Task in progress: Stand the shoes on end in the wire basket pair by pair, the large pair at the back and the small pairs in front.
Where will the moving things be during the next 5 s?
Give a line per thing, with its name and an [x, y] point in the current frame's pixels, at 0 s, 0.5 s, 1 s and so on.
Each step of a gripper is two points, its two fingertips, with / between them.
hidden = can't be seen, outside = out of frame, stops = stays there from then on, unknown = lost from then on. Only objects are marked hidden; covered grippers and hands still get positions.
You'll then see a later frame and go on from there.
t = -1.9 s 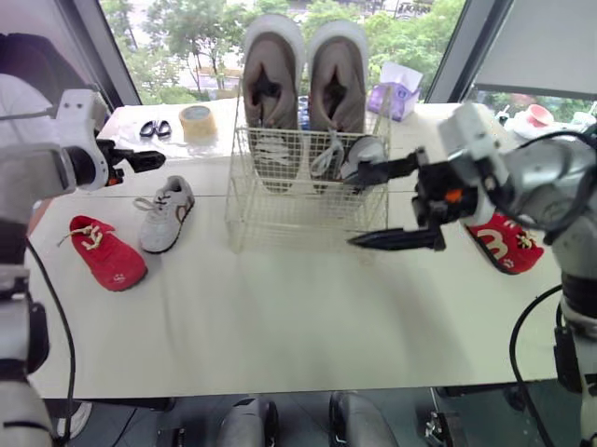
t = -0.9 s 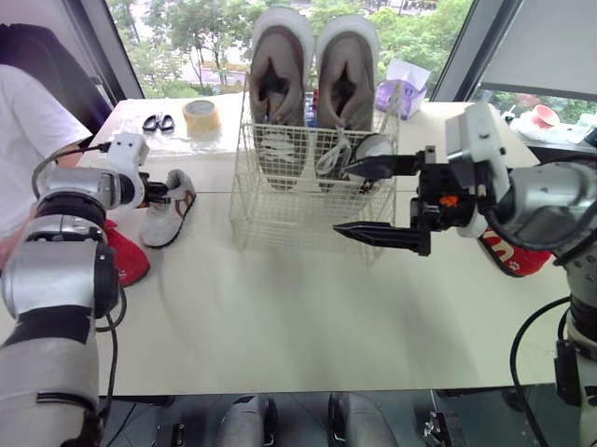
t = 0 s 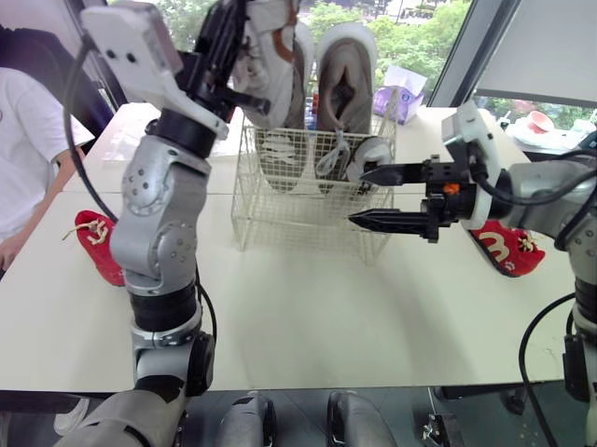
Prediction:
small white sneaker: [268, 54] [285, 110] [297, 156] [291, 166] [291, 166] [283, 168] stops
small red shoe: [501, 238] [501, 238] [501, 238] [501, 238] [501, 238] [501, 238] [501, 238] [492, 236] [535, 91] [448, 70] [361, 48]
left gripper: [237, 0]/[245, 0] [265, 79]/[273, 81] [281, 142]/[296, 147] [250, 142]/[298, 156] [262, 160]/[292, 177] [292, 212]/[310, 232] [290, 230]/[308, 254] [273, 231]/[293, 256] [215, 101]/[228, 103] [234, 59]/[248, 61] [253, 17]/[269, 20]
right gripper: [359, 176]/[347, 218] [378, 180]/[364, 219] [392, 183]/[375, 221] [382, 184]/[366, 223] [504, 208]/[467, 221] [558, 264]/[504, 261] [542, 264]/[497, 261] [512, 235]/[493, 235] [558, 88]/[541, 92] [470, 56]/[456, 74] [382, 25]/[372, 56]

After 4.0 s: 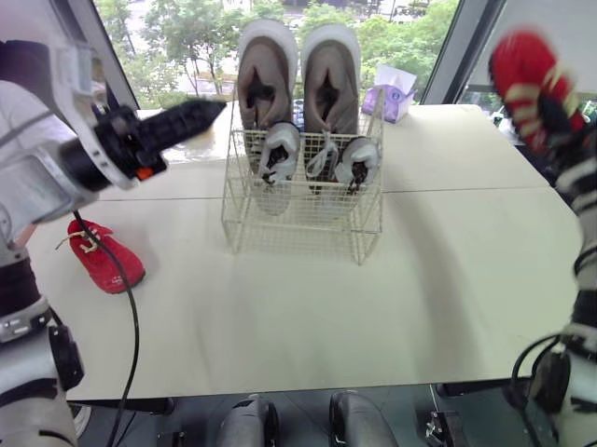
small red shoe: [535, 91] [448, 70] [361, 48] [273, 18] [270, 4] [314, 16] [336, 27] [359, 37] [386, 93] [363, 176] [357, 200]
left gripper: [215, 101]/[228, 103] [234, 59]/[248, 61] [253, 17]/[269, 20] [221, 0]/[237, 1] [233, 0]/[247, 0] [272, 12]/[285, 8] [284, 31]/[303, 25] [260, 77]/[294, 78] [227, 151]/[267, 160] [225, 198]/[260, 206] [214, 192]/[248, 198]
right gripper: [558, 88]/[541, 92] [470, 56]/[456, 74] [382, 25]/[372, 56] [424, 5]/[401, 19] [439, 0]/[436, 0] [417, 0]/[431, 0] [420, 0]/[432, 0] [435, 0]/[440, 0] [428, 38]/[421, 47] [367, 120]/[360, 149] [361, 146]/[350, 185]

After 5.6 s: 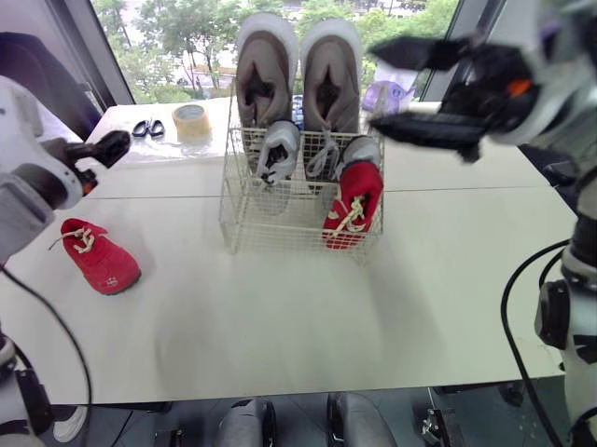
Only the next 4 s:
small red shoe: [104, 256] [108, 252] [106, 252] [79, 206] [118, 47] [253, 128] [271, 163] [273, 185] [274, 196]
left gripper: [121, 132]/[130, 138] [83, 199]/[89, 206] [83, 229]/[88, 235] [67, 191]/[74, 198] [67, 13]/[76, 22] [226, 119]/[234, 121] [246, 156]/[255, 161] [239, 179]/[261, 200] [219, 215]/[248, 243]
right gripper: [367, 49]/[368, 123] [335, 171]/[356, 238] [326, 210]/[349, 275] [337, 192]/[351, 252] [364, 155]/[366, 199] [368, 167]/[369, 210] [388, 194]/[383, 231] [400, 213]/[393, 243] [408, 237]/[400, 263]

